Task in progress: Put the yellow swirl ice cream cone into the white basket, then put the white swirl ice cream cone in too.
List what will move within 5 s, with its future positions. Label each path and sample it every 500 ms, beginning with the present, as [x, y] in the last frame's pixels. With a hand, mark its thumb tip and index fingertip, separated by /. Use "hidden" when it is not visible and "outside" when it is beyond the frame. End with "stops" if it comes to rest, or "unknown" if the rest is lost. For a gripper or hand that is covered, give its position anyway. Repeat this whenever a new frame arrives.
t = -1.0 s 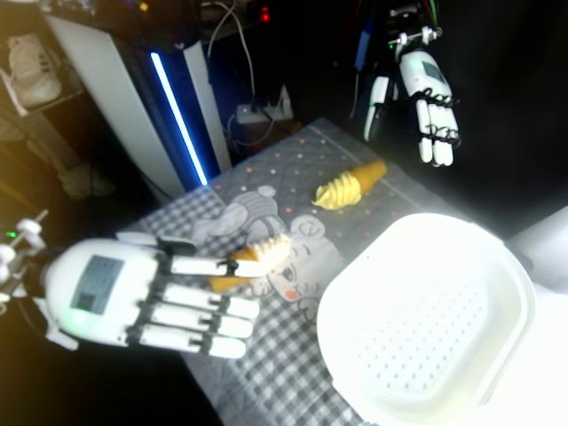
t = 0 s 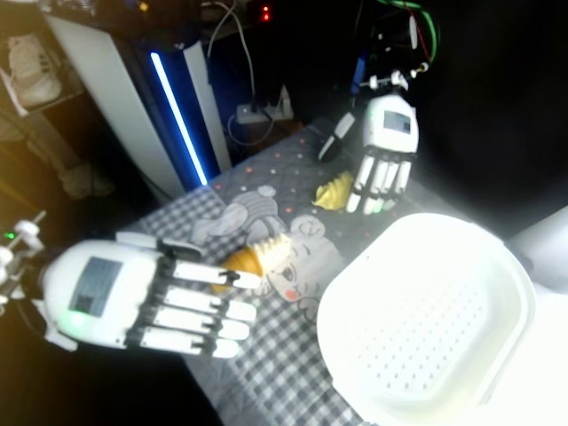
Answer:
yellow swirl ice cream cone: [349, 185] [358, 183] [376, 176] [424, 200] [458, 284] [478, 326] [485, 324] stops
left hand: [201, 253]/[260, 281] [201, 255]/[260, 284] [202, 256]/[260, 285] [209, 258]/[267, 285] [213, 256]/[271, 282] [214, 237]/[277, 258] [222, 202]/[289, 216] [222, 238]/[273, 246] [257, 213]/[315, 213] [263, 230]/[316, 236] [264, 242]/[309, 254]
right hand: [321, 160]/[351, 211] [335, 164]/[365, 208] [353, 163]/[389, 202] [391, 189]/[450, 226] [407, 235]/[485, 284] [377, 196]/[463, 250] [339, 126]/[400, 138] [340, 134]/[399, 150] [343, 128]/[403, 143] [339, 126]/[401, 145] [338, 124]/[402, 145]

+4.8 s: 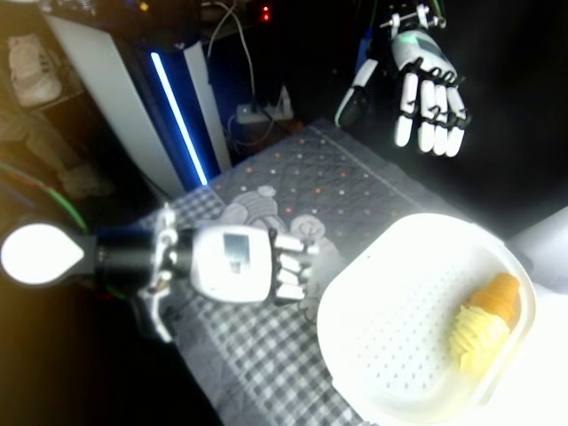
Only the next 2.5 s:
white swirl ice cream cone: hidden [254, 263] [243, 249] [335, 222] hidden [414, 364]
left hand: [266, 240]/[317, 249] [262, 245]/[298, 260] [248, 231]/[284, 251] [319, 200]/[382, 235] [435, 271]/[509, 306] [355, 226]/[515, 271]
right hand: [337, 125]/[400, 146] [338, 123]/[404, 144] [340, 125]/[404, 148] [338, 131]/[398, 153] [338, 133]/[399, 155] [347, 123]/[414, 138]

